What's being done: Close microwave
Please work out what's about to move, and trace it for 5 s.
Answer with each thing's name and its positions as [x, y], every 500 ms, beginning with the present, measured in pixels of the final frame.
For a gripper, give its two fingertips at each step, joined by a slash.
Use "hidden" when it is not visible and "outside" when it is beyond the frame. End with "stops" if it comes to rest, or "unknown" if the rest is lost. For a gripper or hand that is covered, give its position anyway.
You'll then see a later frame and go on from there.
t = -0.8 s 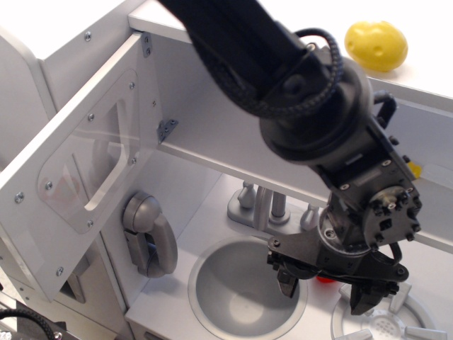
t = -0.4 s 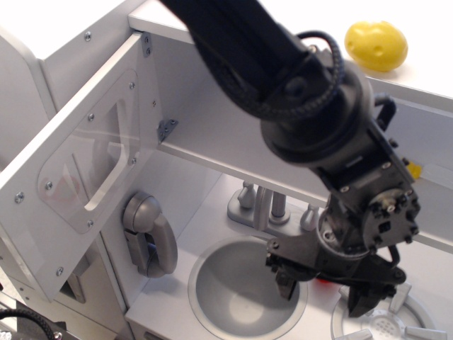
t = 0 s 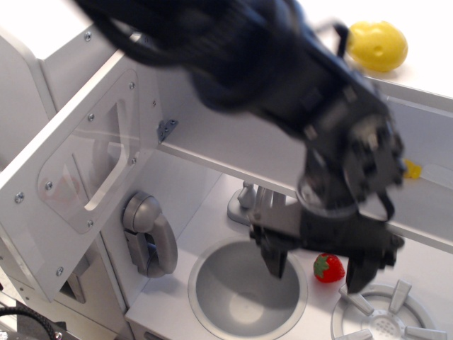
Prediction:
white microwave door: [86, 161] [86, 161] [86, 161] [86, 161] [87, 162] [111, 165] [159, 166] [215, 151] [223, 146] [226, 144] [236, 136]
black two-finger gripper: [277, 277]/[354, 292] [185, 200]/[263, 209] [102, 154]/[179, 160] [35, 154]/[107, 162] [14, 169]/[90, 183] [49, 188]/[134, 205] [134, 192]/[222, 200] [227, 176]/[313, 178] [187, 229]/[271, 243] [165, 246]/[239, 262] [194, 221]/[264, 230]

